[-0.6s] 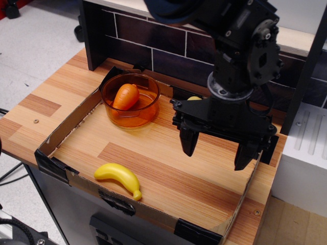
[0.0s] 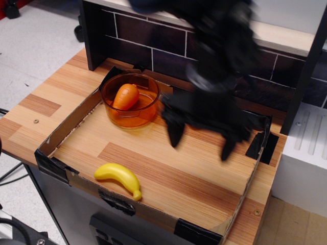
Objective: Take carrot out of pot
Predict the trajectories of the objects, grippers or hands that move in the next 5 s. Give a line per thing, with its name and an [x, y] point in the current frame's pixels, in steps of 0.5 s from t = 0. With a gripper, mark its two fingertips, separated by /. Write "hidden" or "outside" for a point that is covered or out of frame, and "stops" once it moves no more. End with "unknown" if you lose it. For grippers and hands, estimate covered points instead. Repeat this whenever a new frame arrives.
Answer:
orange toy carrot: [125, 99] [125, 99] [125, 99] [125, 99] [125, 99] [125, 99] [126, 99] [127, 99] [126, 84] [140, 65] [185, 106]
black robot gripper: [174, 147]/[224, 160] [139, 113]/[183, 122] [105, 79]/[142, 85] [108, 87]/[144, 92] [110, 95]/[146, 100] [111, 101]/[147, 105] [113, 104]/[144, 108] [114, 106]/[139, 109] [114, 93]/[140, 96] [126, 77]/[155, 80] [169, 116]/[199, 123]

